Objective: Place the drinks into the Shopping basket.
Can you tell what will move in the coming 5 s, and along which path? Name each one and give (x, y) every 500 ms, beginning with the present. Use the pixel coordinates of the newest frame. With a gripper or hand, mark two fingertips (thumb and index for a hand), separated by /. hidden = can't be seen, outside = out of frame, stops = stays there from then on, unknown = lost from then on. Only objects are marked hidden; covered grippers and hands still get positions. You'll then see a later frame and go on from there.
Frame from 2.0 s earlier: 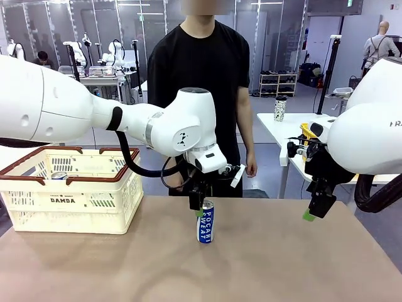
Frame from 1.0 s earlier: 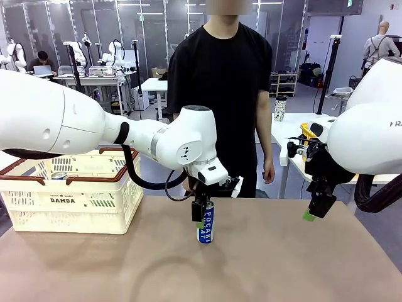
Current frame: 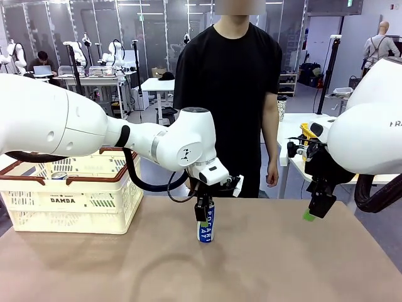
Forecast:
blue Pocari Sweat can: (205, 222) (207, 222) (214, 209) (196, 191) (192, 189) (188, 187) (172, 170) (130, 143) (94, 135) (90, 143) (90, 153)
hand on the left: (200, 191)/(197, 193) (191, 188)/(188, 191) (182, 185)/(178, 187) (174, 185)/(171, 188) (175, 186)/(172, 190) (176, 187)/(173, 191) (178, 187)/(175, 191) (179, 187)/(176, 191) (179, 187)/(176, 191) (181, 187)/(178, 191) (183, 187)/(180, 191)
hand on the right: (268, 182)/(269, 186) (261, 184)/(263, 187) (251, 184)/(254, 187) (243, 184)/(246, 187) (243, 181)/(245, 184) (242, 179)/(245, 182) (242, 176)/(244, 180) (242, 176)/(244, 180) (242, 176)/(244, 179) (243, 175)/(245, 179) (246, 175)/(248, 178)
robot's left gripper: (207, 221)/(208, 217) (207, 224)/(210, 212) (213, 212)/(217, 199) (196, 194)/(201, 181) (187, 189)/(193, 176) (187, 191)/(193, 178) (176, 176)/(182, 163) (128, 144)/(132, 132) (88, 138)/(90, 126) (86, 145)/(89, 132) (88, 156)/(92, 145)

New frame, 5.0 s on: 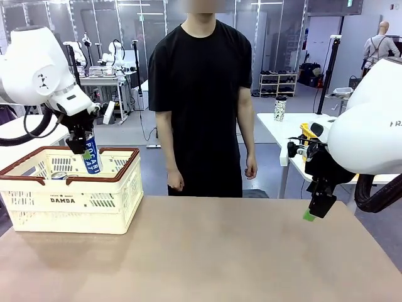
blue Pocari Sweat can: (90, 153) (92, 162) (94, 171) (95, 181) (96, 186) (97, 193) (98, 198) stops
hand on the left: (183, 187)/(180, 191) (188, 188)/(185, 191) (193, 188)/(190, 191) (199, 188)/(195, 191) (197, 188)/(194, 191) (187, 186)/(184, 188) (176, 184)/(173, 187) (168, 184)/(165, 187) (162, 186)/(159, 189) (158, 188)/(155, 192) (152, 187)/(150, 191)
hand on the right: (246, 175)/(248, 178) (253, 177)/(255, 181) (259, 180)/(261, 183) (265, 182)/(268, 186) (266, 185)/(268, 188) (256, 186)/(259, 189) (244, 185)/(247, 189) (235, 183)/(238, 186) (227, 178)/(230, 182) (220, 176)/(222, 179) (215, 176)/(218, 179)
robot's left gripper: (88, 156)/(92, 145) (84, 167)/(91, 156) (86, 176)/(93, 165) (92, 183)/(99, 173) (92, 186)/(99, 175) (90, 195)/(98, 185) (88, 198)/(97, 189) (88, 201)/(98, 190) (86, 201)/(99, 186) (86, 195)/(99, 179) (86, 189)/(99, 173)

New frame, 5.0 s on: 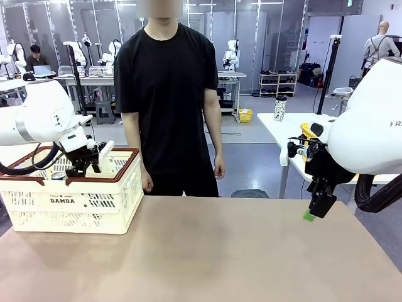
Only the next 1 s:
hand on the left: (152, 187)/(150, 191) (153, 188)/(150, 192) (163, 188)/(160, 192)
hand on the right: (215, 176)/(218, 179) (215, 174)/(218, 177) (224, 173)/(227, 176)

